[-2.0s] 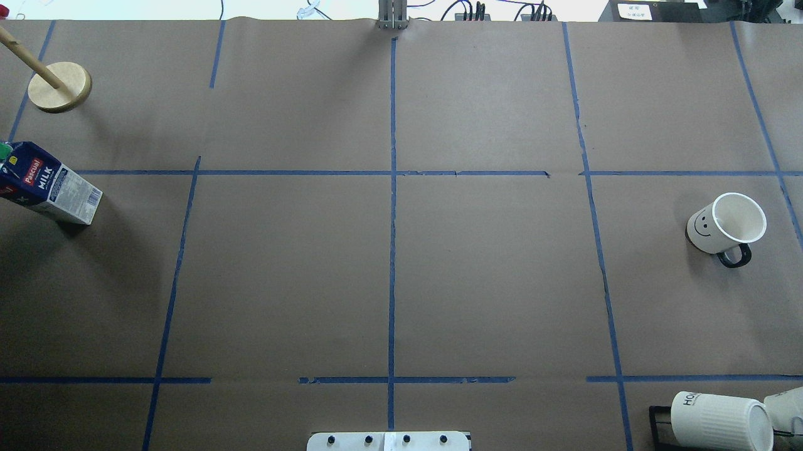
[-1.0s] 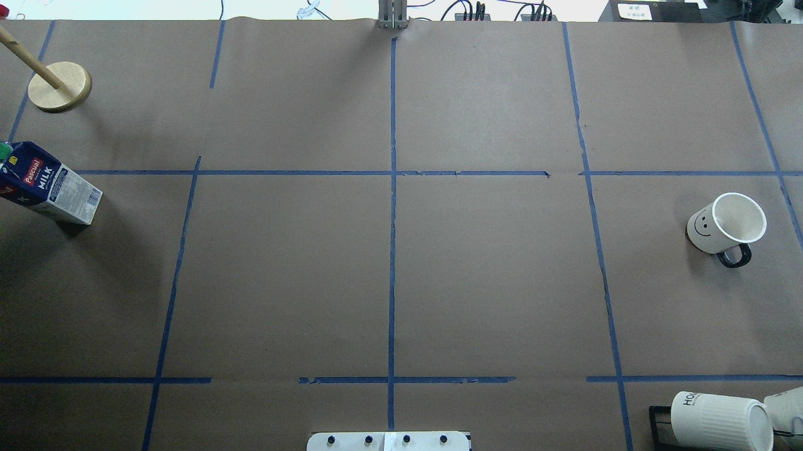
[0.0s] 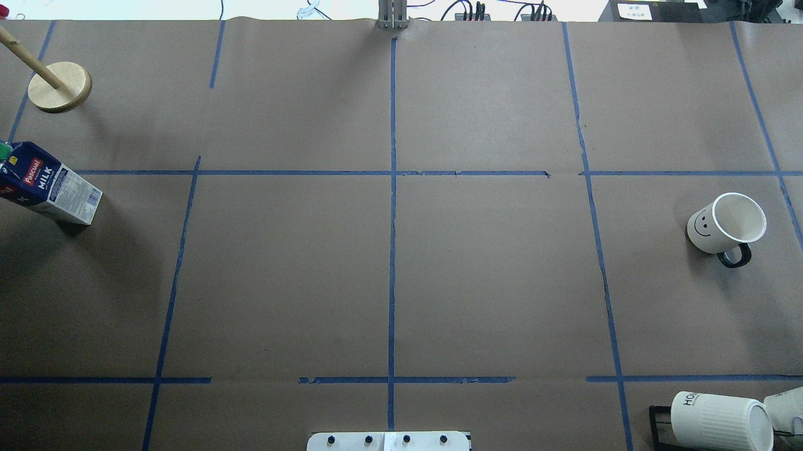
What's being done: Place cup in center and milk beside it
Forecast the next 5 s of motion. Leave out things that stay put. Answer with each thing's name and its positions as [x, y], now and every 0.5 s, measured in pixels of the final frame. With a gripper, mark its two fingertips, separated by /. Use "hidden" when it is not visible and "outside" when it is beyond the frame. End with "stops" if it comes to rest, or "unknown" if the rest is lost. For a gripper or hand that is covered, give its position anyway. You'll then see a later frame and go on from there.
white mug with black handle: [726, 227] [726, 227] [726, 227] [708, 224] [617, 210] [530, 207] [443, 203] [405, 202] stops
robot's left gripper: outside outside outside outside outside outside outside outside outside outside outside/[36, 151]
robot's right gripper: outside [750, 204]/[791, 201] [734, 209]/[771, 206] [727, 215]/[745, 213] [629, 199]/[631, 198] [486, 186]/[489, 186] [437, 188]/[440, 188] [425, 198]/[434, 200] [445, 173]/[491, 187] [577, 180]/[626, 191] [655, 200]/[706, 205]

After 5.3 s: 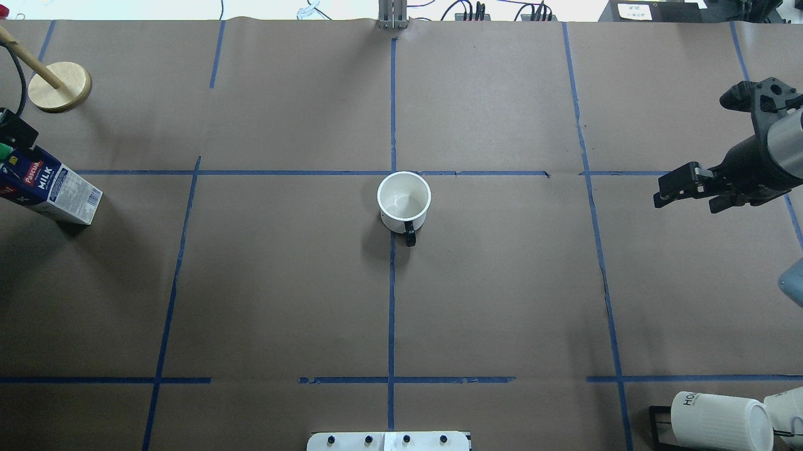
blue and white milk carton: [48, 184] [47, 183] [87, 170] [160, 164] [236, 172] [312, 181] [358, 185] stops
robot's left gripper: outside/[44, 158] [4, 170]/[52, 172] [32, 150]/[57, 152] [193, 171]/[219, 171] [329, 177]/[353, 176] [345, 169]/[367, 167] [341, 169]/[377, 166] [295, 153]/[350, 148] [141, 137]/[195, 136] outside/[14, 135] outside
robot's right gripper: [658, 202]/[709, 206] [658, 202]/[709, 207] [664, 204]/[715, 209] [702, 213]/[755, 217] [726, 222]/[779, 223] [725, 222]/[778, 223] [723, 221]/[776, 222] [733, 219]/[785, 218] [780, 212]/outside outside outside

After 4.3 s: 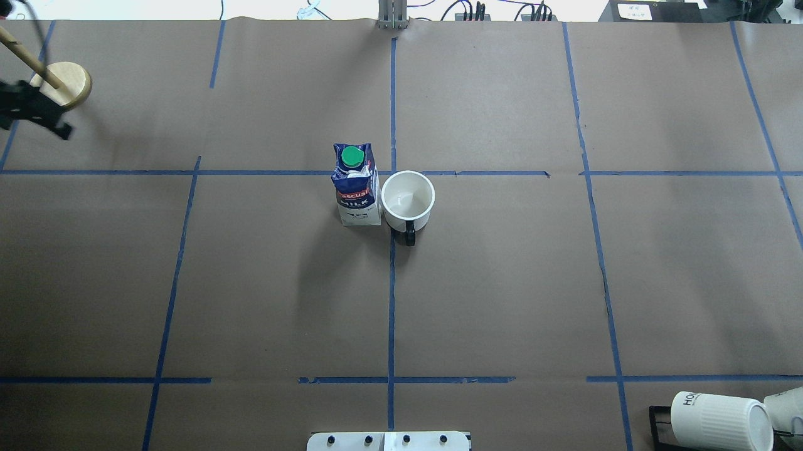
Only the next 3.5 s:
robot's left gripper: [23, 126]/[75, 134] outside outside outside outside stops

